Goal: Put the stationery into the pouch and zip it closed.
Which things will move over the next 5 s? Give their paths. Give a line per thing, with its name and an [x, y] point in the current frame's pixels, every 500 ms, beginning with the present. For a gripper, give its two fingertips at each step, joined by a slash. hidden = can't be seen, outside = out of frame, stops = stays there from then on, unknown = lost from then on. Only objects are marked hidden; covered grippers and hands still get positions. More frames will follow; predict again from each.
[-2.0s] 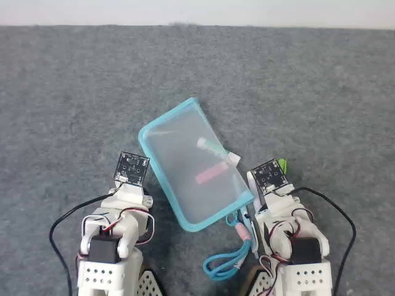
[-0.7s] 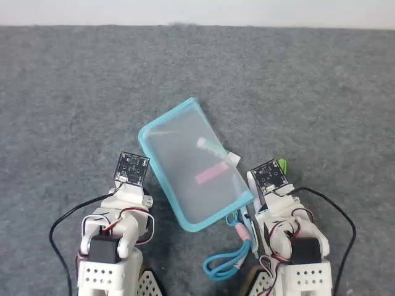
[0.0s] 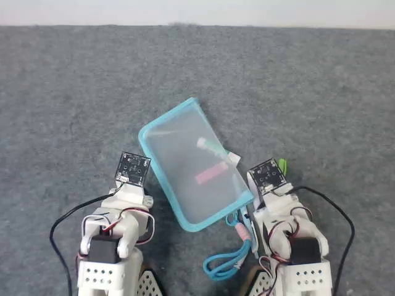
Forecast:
translucent blue zipper pouch: [193, 165] [193, 165] [190, 163] [175, 158] [169, 162] stops
green and black highlighter: [278, 198] [278, 198] [278, 198] hidden [278, 198] [278, 198] [277, 198] [290, 196] [332, 186] [364, 179] [364, 183]
left gripper: [130, 208]/[135, 209] [115, 207]/[121, 207] stops
right gripper: [271, 213]/[276, 210] [282, 206]/[288, 204] [252, 185]/[259, 182] [229, 169]/[238, 164] [248, 163]/[263, 158] [267, 181]/[285, 178] [272, 185]/[286, 183] [286, 185]/[294, 184] [327, 176]/[335, 176] [360, 169]/[370, 170] [340, 174]/[355, 174]

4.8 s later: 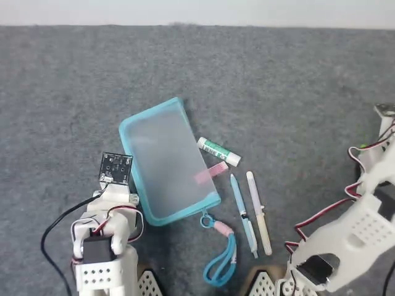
lilac and cream pen: [259, 213] [259, 213] [259, 213] [260, 213] [294, 195] hidden hidden hidden hidden [339, 185] [339, 185]
right gripper: [359, 170]/[373, 171] [312, 180]/[327, 179] [265, 190]/[281, 186] [250, 195]/[261, 191] [287, 176]/[295, 175] [323, 164]/[331, 163] [332, 166]/[344, 164] [331, 161]/[346, 160] [292, 170]/[307, 167] [228, 191]/[244, 183] [234, 194]/[245, 188]

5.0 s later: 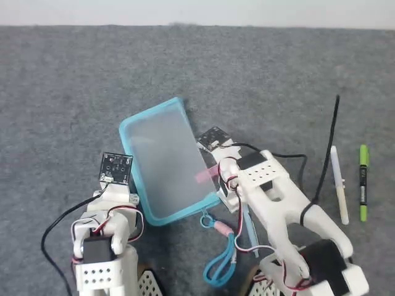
light blue pen: [246, 215] [246, 220] [289, 198] [331, 176] [345, 173] [349, 175] stops
green and white glue stick: [219, 152] [219, 152] [219, 152] [219, 152] [219, 152] [219, 152] [220, 152] [226, 151] [231, 151] [281, 157] [321, 163]
left gripper: [116, 207]/[122, 208] [116, 207]/[122, 208] [116, 207]/[122, 208] [116, 207]/[122, 208] [116, 207]/[122, 208] [116, 207]/[121, 208] [113, 207]/[118, 207] [105, 208]/[111, 209] [98, 209]/[103, 210] stops
right gripper: [234, 194]/[245, 188] [237, 199]/[244, 195] [280, 177]/[287, 175] [322, 156]/[330, 154] [336, 152]/[347, 150] [326, 152]/[340, 149] [264, 147]/[280, 142] [243, 149]/[257, 142] [222, 150]/[233, 142] [272, 153]/[284, 148] [313, 156]/[326, 153]

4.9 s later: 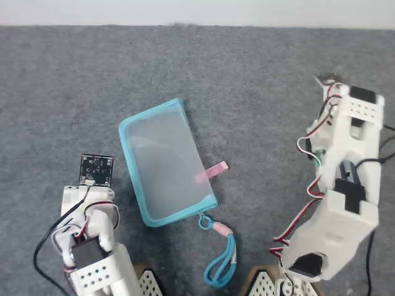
green and white glue stick: [320, 162] [324, 167] [328, 172] [330, 172] [330, 172] [330, 172] [330, 172] [330, 172] [330, 172] hidden [330, 172]
pink eraser: [212, 172] [212, 172] [212, 172] [212, 172] [212, 172] [212, 172] [213, 171] [214, 169] hidden hidden [314, 167]
right gripper: [312, 155]/[325, 152] [317, 160]/[330, 157] [321, 165]/[335, 162] [309, 141]/[327, 139] [219, 158]/[234, 148] [210, 172]/[218, 156] [215, 176]/[215, 164] [232, 170]/[231, 161] [291, 161]/[300, 157] [308, 162]/[320, 157] [295, 147]/[311, 141]

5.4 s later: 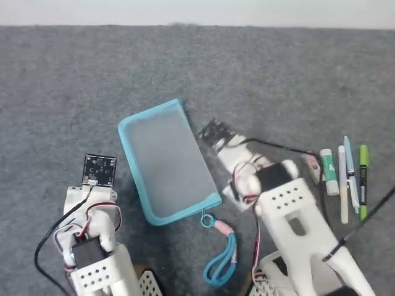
translucent blue zipper pouch: [169, 163] [169, 163] [167, 157] [167, 156] [167, 156] [167, 156] [164, 156] [161, 155] [160, 155] [156, 154] [151, 149]
right gripper: [235, 190]/[248, 179] [219, 205]/[229, 192] [219, 193]/[226, 186] [217, 165]/[226, 158] [212, 162]/[223, 155] [220, 188]/[229, 179] [223, 200]/[230, 191] [222, 195]/[227, 190] [223, 196]/[227, 191] [219, 187]/[223, 182] [225, 171]/[231, 166]

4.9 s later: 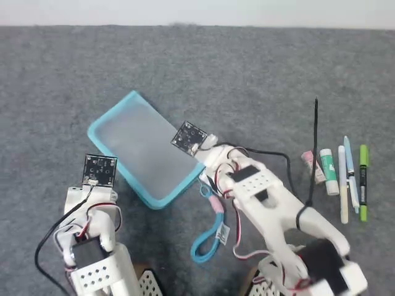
translucent blue zipper pouch: [148, 150] [160, 146] [160, 146] [160, 146] [160, 146] [160, 146] [161, 144] [173, 133] [170, 102] [256, 194] [289, 196]
left gripper: [100, 209]/[106, 210] [102, 208]/[107, 209] [105, 207]/[110, 209] [106, 207]/[111, 208] [106, 207]/[112, 208] [106, 207]/[112, 208] [104, 205]/[109, 207] [101, 168]/[114, 171] [167, 135]/[191, 142] [123, 104]/[151, 105] [106, 141]/[131, 144]
right gripper: [212, 176]/[217, 171] [275, 149]/[288, 149] [235, 168]/[247, 162] [218, 178]/[228, 171] [205, 189]/[217, 179] [212, 196]/[218, 192] [239, 149]/[246, 147] [244, 140]/[251, 138] [219, 114]/[227, 110] [212, 179]/[219, 173] [206, 168]/[213, 162]

